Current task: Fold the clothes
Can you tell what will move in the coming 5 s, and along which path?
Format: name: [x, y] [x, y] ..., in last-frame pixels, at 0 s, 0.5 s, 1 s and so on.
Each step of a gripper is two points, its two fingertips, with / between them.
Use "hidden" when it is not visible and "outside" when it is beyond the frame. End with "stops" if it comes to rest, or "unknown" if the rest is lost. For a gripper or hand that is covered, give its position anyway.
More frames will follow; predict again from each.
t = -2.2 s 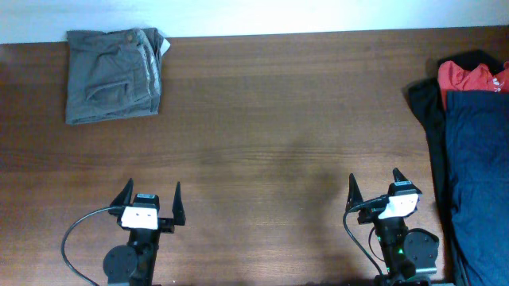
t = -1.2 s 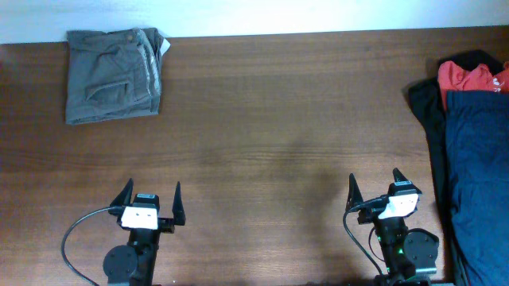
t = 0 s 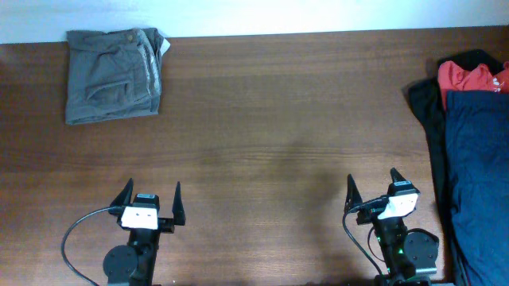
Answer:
robot's right gripper: [350, 175]/[390, 169] [328, 188]/[356, 175] [349, 171]/[386, 156] [402, 81]/[452, 90] [429, 91]/[472, 96] [443, 98]/[482, 102] [438, 103]/[474, 106] [443, 107]/[471, 108] [448, 106]/[467, 107] [455, 109]/[458, 110] [463, 97]/[464, 97]

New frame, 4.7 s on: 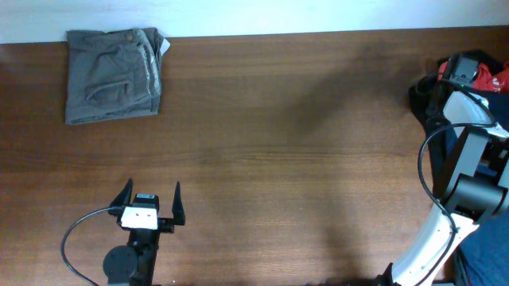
navy blue shorts: [488, 189] [481, 181] [423, 157] [348, 135] [294, 139] [265, 148] [258, 151] stops
robot's left gripper: [132, 180]/[176, 183] [132, 180]/[176, 183] [132, 180]/[176, 183] [132, 180]/[176, 183] [132, 180]/[176, 183] [132, 180]/[176, 183] [132, 180]/[176, 183] [132, 180]/[176, 183] [134, 180]/[178, 183] [164, 177]/[204, 195] [157, 149]/[196, 160]
robot's right gripper: [455, 110]/[455, 110] [468, 84]/[468, 84] [383, 51]/[383, 51] [253, 83]/[253, 83] [200, 124]/[200, 124] [179, 143]/[191, 137] [274, 93]/[309, 94] [361, 110]/[396, 124] [380, 112]/[417, 127] stops

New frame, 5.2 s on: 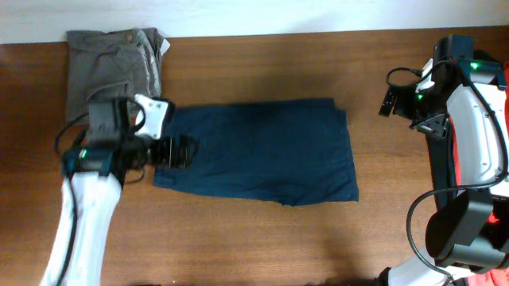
navy blue shorts: [258, 151] [258, 151] [258, 151] [258, 151] [260, 151] [252, 154] [209, 148] [182, 143] [193, 144] [205, 143] [217, 141]
robot's left gripper: [160, 139]/[196, 146] [146, 155]/[177, 153] [146, 154]/[175, 152] [155, 154]/[178, 151] [177, 155]/[180, 155] [169, 157]/[169, 157] [123, 132]/[123, 132] [98, 123]/[99, 123] [137, 117]/[138, 117] [156, 115]/[157, 115] [169, 108]/[169, 108]

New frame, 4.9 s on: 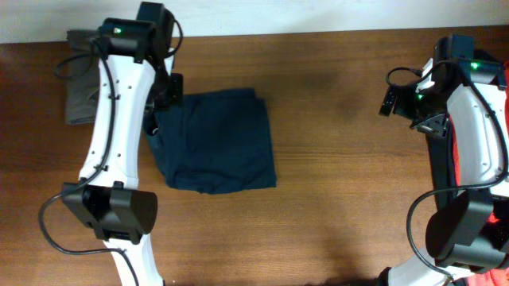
navy blue shorts: [212, 141] [219, 138] [201, 134] [196, 132] [210, 131] [197, 130] [203, 125] [225, 115] [237, 108] stops
robot's left gripper: [163, 108]/[163, 108] [159, 106]/[160, 106] [128, 105]/[129, 105] [151, 88]/[152, 88] [176, 91]/[177, 91] [129, 105]/[130, 104] [146, 96]/[146, 96] [191, 84]/[192, 84] [222, 78]/[226, 77] [242, 85]/[246, 84] [263, 90]/[268, 89]

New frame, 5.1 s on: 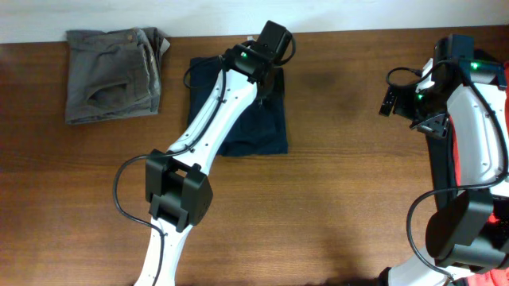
navy blue shorts: [237, 107] [237, 107] [237, 107] [237, 107] [237, 107] [242, 108] [248, 109] [253, 109] stops
robot's left gripper: [258, 90]/[270, 89] [242, 111]/[264, 112] [257, 114]/[278, 115] [257, 118]/[278, 119] [263, 115]/[263, 115] [269, 113]/[269, 113] [284, 108]/[297, 108] [257, 110]/[291, 110] [195, 89]/[230, 84] [202, 109]/[231, 103] [208, 119]/[235, 114]

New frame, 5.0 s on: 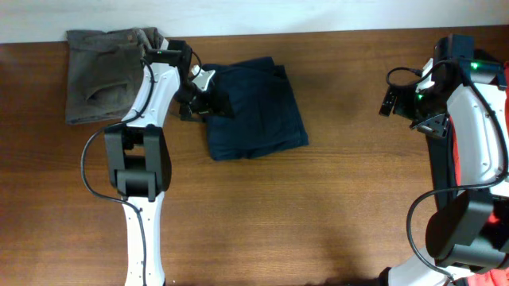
navy blue shorts: [254, 109] [259, 108] [246, 94] [228, 77] [201, 70] [176, 64] [162, 56] [151, 52] [142, 48] [135, 47] [124, 47]
robot's left gripper: [208, 119]/[235, 114] [220, 114]/[234, 112] [228, 111]/[229, 111] [203, 74]/[205, 74] [171, 72]/[172, 72] [152, 63]/[153, 64] [141, 52]/[142, 52] [132, 51]/[134, 51] [123, 43]/[125, 44] [104, 44]/[106, 44] [79, 40]/[81, 40]

